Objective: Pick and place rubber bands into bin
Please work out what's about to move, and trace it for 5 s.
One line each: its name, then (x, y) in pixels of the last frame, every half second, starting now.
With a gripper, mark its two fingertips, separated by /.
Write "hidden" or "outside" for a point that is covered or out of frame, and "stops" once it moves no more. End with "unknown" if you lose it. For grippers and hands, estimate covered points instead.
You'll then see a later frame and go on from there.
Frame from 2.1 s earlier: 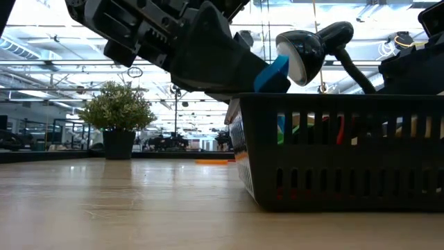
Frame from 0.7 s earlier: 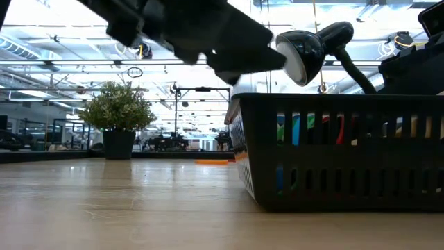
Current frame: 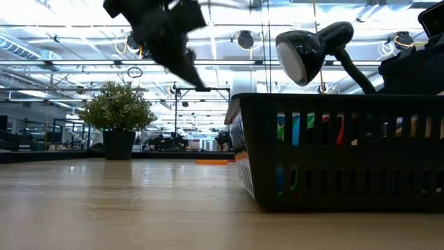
orange rubber band: (212, 162) (212, 162) (212, 162) (212, 162) (212, 162) (210, 161) (207, 144) (221, 74) (250, 17) (304, 45) (320, 112)
robot's left gripper: (205, 87)/(201, 83) (212, 94)/(209, 95) (216, 139)/(211, 142) (211, 159)/(206, 162) (208, 161)/(205, 163) (206, 162)/(206, 162) (204, 143)/(204, 143) (218, 75)/(218, 75) (244, 9)/(244, 9) (291, 27)/(290, 26) (301, 107)/(300, 105)
robot's right gripper: (395, 81)/(380, 86) (385, 85)/(373, 88) (385, 86)/(373, 89) (386, 87)/(373, 90) (385, 87)/(373, 90) (385, 87)/(373, 90) (385, 87)/(373, 90) (385, 87)/(373, 89) (386, 87)/(373, 90) (386, 91)/(374, 94) (386, 92)/(374, 95)

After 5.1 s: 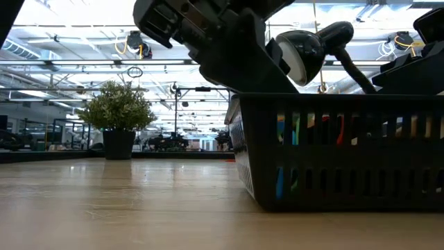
orange rubber band: (321, 126) (321, 135) (319, 142) stops
robot's left gripper: (303, 110)/(301, 107) (306, 116)/(301, 112) (286, 76)/(281, 70) (238, 42)/(236, 38) (220, 64)/(219, 62) (216, 76)/(215, 74) (201, 59)/(200, 56) (190, 66)/(189, 63) (190, 67)/(189, 64) (190, 65)/(189, 62) (201, 45)/(201, 41)

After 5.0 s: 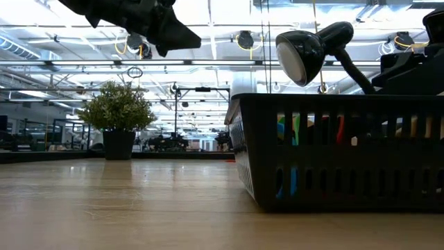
robot's left gripper: (201, 45)/(201, 41) (201, 50)/(200, 37) (206, 52)/(205, 42) (231, 90)/(231, 91) (244, 126)/(248, 127) (241, 131)/(248, 130) (240, 132)/(245, 133) (234, 123)/(238, 123) (234, 125)/(237, 126) (243, 138)/(248, 138) (247, 131)/(251, 133)

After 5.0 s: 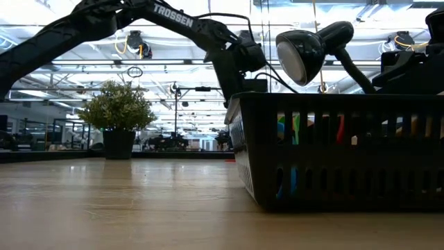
robot's left gripper: (246, 131)/(250, 133) (246, 130)/(250, 133) (247, 130)/(251, 135) (240, 147)/(243, 154) (238, 151)/(238, 159) (245, 154)/(235, 164) (248, 154)/(239, 164) (260, 156)/(254, 163) (250, 150)/(259, 155) stops
robot's right gripper: (386, 100)/(373, 97) (386, 100)/(373, 97) (386, 100)/(373, 97) (386, 100)/(373, 98) (381, 101)/(369, 98) (381, 99)/(369, 97) (380, 100)/(369, 97) stops

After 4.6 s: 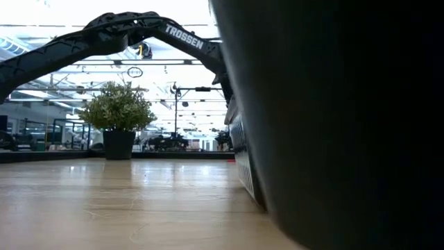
robot's right gripper: (380, 99)/(369, 97) (377, 97)/(367, 96) (365, 91)/(359, 95) (359, 68)/(354, 75) (358, 54)/(353, 62) (358, 35)/(353, 44) (359, 28)/(353, 38) (359, 28)/(353, 38) (359, 27)/(354, 36) (359, 20)/(354, 28) (358, 10)/(354, 16)

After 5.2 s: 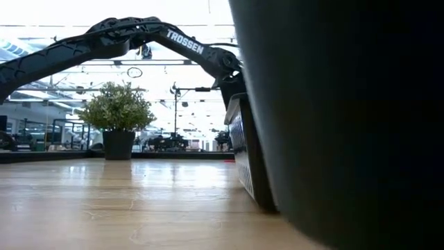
robot's left gripper: (250, 154)/(251, 156) (251, 151)/(252, 155) (251, 153)/(252, 155) (252, 153)/(252, 154) (244, 136)/(245, 137) (218, 94)/(219, 94) (199, 27)/(200, 26) (159, 31)/(160, 29) (146, 54)/(146, 52) (144, 61)/(144, 59) (142, 65)/(142, 63)
robot's right gripper: (358, 10)/(354, 16) (357, 17)/(353, 22) (357, 19)/(353, 24) (357, 19)/(353, 25) (357, 20)/(353, 25) (357, 21)/(353, 26) (359, 29)/(353, 34) outside outside (249, 11)/(252, 13) (254, 62)/(256, 65)

